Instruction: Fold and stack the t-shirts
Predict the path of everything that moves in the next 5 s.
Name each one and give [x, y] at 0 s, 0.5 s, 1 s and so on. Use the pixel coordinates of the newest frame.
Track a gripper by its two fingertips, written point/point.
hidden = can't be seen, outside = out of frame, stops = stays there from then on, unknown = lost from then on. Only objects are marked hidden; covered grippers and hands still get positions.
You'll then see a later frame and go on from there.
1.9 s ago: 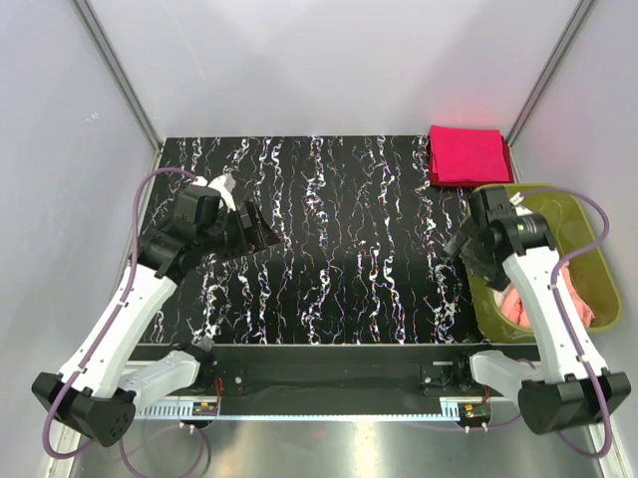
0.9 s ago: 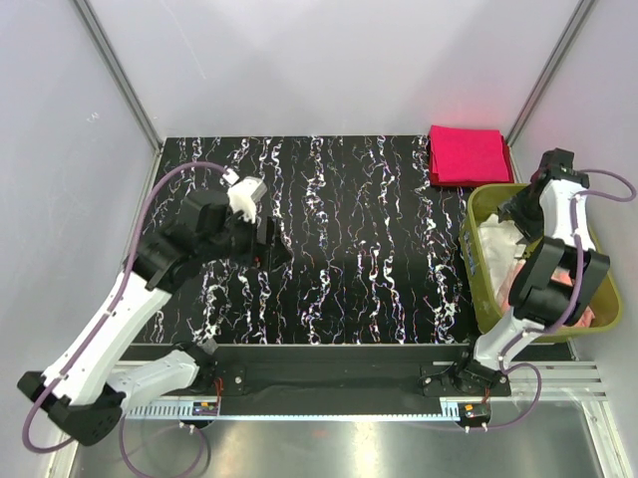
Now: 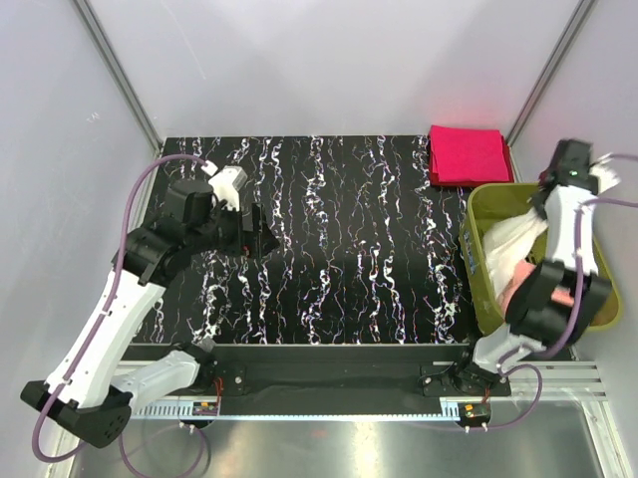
white t-shirt with robot print: [512, 249] [540, 172] [424, 227] [365, 257] [365, 259] [348, 249] [318, 211] [320, 230] [319, 232] [313, 228] [315, 220]
robot's left gripper: [247, 237]/[278, 243] [233, 242]/[267, 248] [205, 239]/[243, 235] [239, 239]/[275, 235] [264, 274]/[295, 270] [259, 261]/[259, 261] [206, 226]/[212, 224] [188, 266]/[216, 250] [216, 259]/[233, 250] [228, 246]/[246, 236] [207, 249]/[231, 236]
robot's right gripper: [542, 215]/[542, 215] [579, 52]/[579, 52] [294, 117]/[295, 118] [375, 226]/[401, 236] [411, 271]/[444, 277] [418, 250]/[418, 250] [406, 201]/[413, 202] [379, 237]/[396, 244] [391, 279]/[400, 285] [388, 236]/[406, 241] [406, 252]/[413, 254]

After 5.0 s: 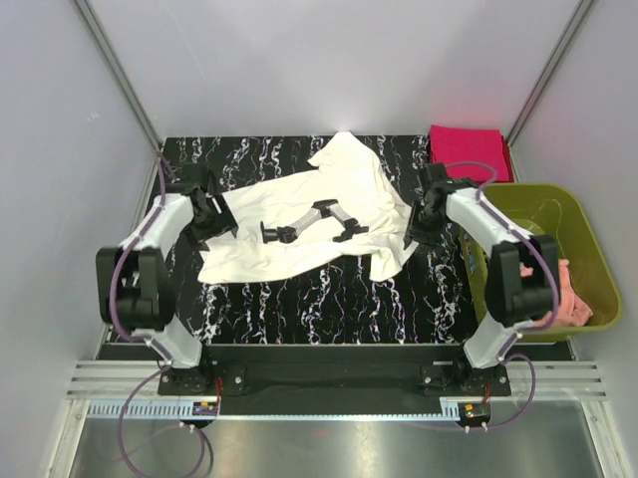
robot's left gripper: [209, 249]/[233, 236] [214, 263]/[232, 251] [215, 260]/[233, 248] [208, 260]/[227, 249] [208, 260]/[227, 248] [207, 258]/[227, 247] [207, 258]/[227, 247] [207, 258]/[227, 247] [204, 254]/[225, 242] [216, 249]/[230, 243] [219, 257]/[235, 252]
robot's right gripper: [405, 249]/[417, 252] [379, 283]/[392, 294] [389, 270]/[389, 270] [425, 291]/[432, 295] [409, 297]/[419, 305] [412, 292]/[422, 300] [413, 288]/[426, 297] [410, 287]/[424, 297] [418, 292]/[418, 292] [424, 299]/[424, 299] [424, 300]/[424, 300]

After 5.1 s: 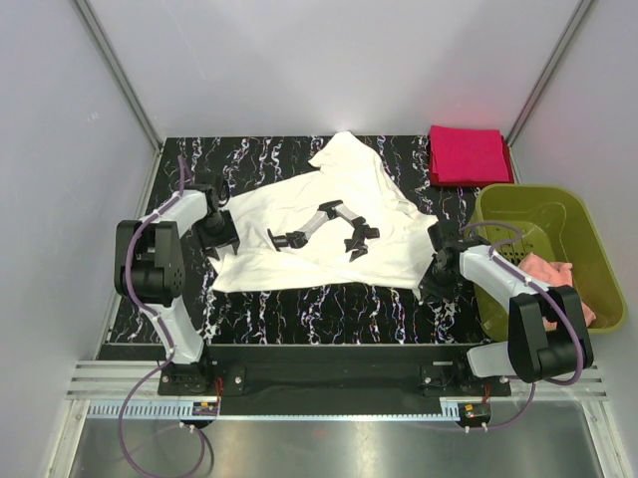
white t-shirt with robot print: [324, 228] [324, 228] [324, 228] [324, 228] [324, 228] [324, 228] [318, 231] [318, 231] [318, 231] [317, 226] [303, 178]
robot's left gripper: [219, 258]/[235, 252] [218, 249]/[235, 242] [224, 256]/[234, 252] [221, 235]/[221, 235] [222, 256]/[237, 250] [230, 259]/[230, 259] [216, 290]/[228, 280] [232, 319]/[243, 308] [233, 321]/[244, 310] [233, 295]/[233, 295] [164, 124]/[164, 124]
robot's right gripper: [424, 300]/[424, 300] [424, 301]/[424, 301] [424, 301]/[424, 301] [423, 293]/[423, 293] [424, 294]/[424, 294] [423, 293]/[423, 293] [420, 298]/[420, 298] [419, 298]/[419, 298] [418, 298]/[418, 298] [416, 294]/[416, 294] [418, 137]/[418, 137]

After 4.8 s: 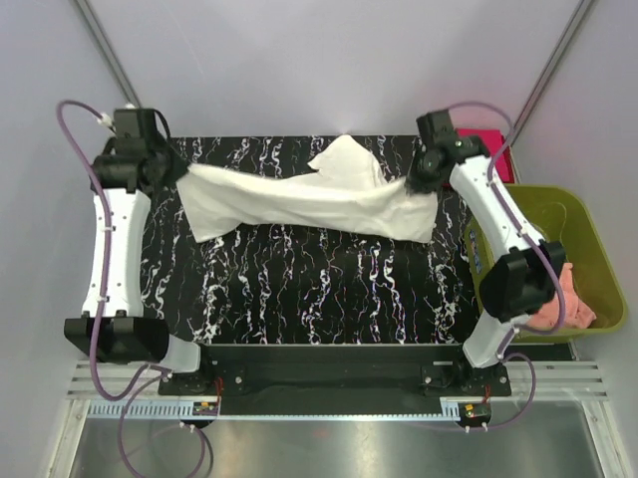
white t-shirt with robot print: [314, 197] [279, 138] [316, 137] [342, 176] [356, 242] [344, 279] [316, 253] [312, 242] stops
robot's left gripper: [184, 170]/[184, 170] [163, 84]/[163, 84] [161, 70]/[161, 70] [138, 119]/[138, 119] [114, 218]/[114, 218] [157, 196]/[157, 196] [189, 223]/[189, 223] [183, 203]/[183, 203] [188, 219]/[188, 219] [192, 237]/[192, 237] [193, 238]/[193, 238]
robot's right gripper: [411, 194]/[411, 194] [444, 71]/[444, 71] [466, 34]/[466, 34] [510, 36]/[510, 36] outside [437, 82]/[437, 82] [381, 117]/[381, 117] [375, 140]/[375, 140] [384, 154]/[384, 154] [388, 180]/[388, 180] [391, 184]/[391, 184]

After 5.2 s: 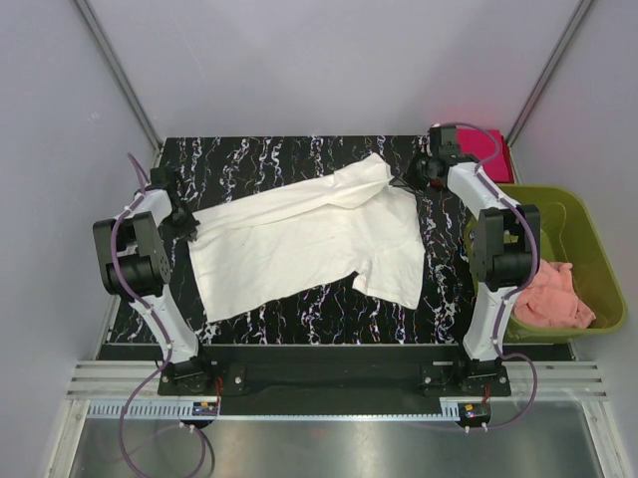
robot's left gripper: [193, 239]/[193, 239] [193, 241]/[193, 241] [183, 248]/[192, 243] [175, 229]/[184, 224] [194, 235]/[197, 233] [186, 219]/[193, 212] [203, 218]/[208, 213] [206, 224]/[210, 219] stops
robot's right gripper: [393, 184]/[393, 184] [393, 202]/[393, 202] [397, 207]/[397, 207] [397, 208]/[397, 208] [395, 212]/[395, 212] [391, 174]/[407, 183] [380, 155]/[393, 160] [376, 159]/[383, 163] [376, 162]/[380, 165] [388, 161]/[388, 161] [393, 153]/[393, 153]

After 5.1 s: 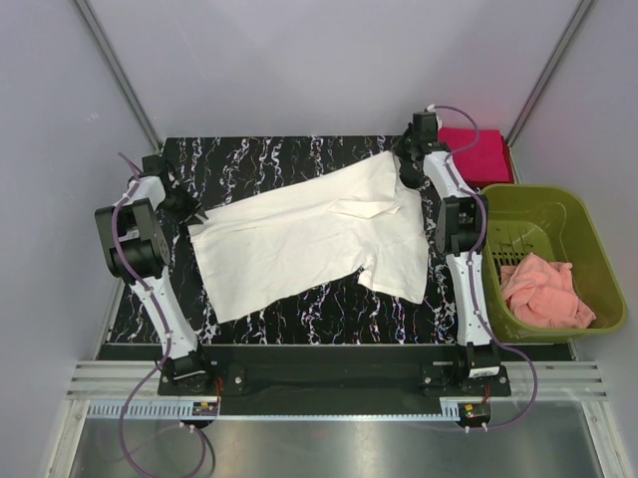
robot's left gripper: [201, 222]/[206, 218] [176, 221]/[191, 208] [191, 247]/[203, 239] [188, 245]/[199, 238] [190, 243]/[197, 239] [192, 240]/[195, 238] [194, 240]/[194, 240] [194, 237]/[194, 237] [199, 249]/[200, 249] [193, 255]/[202, 248] [194, 220]/[200, 214]
robot's right gripper: [392, 151]/[392, 151] [391, 147]/[405, 157] [391, 188]/[398, 192] [386, 206]/[395, 213] [391, 201]/[402, 212] [389, 200]/[399, 213] [393, 196]/[393, 196] [395, 192]/[395, 192] [396, 198]/[396, 198] [397, 198]/[397, 198] [392, 205]/[392, 205]

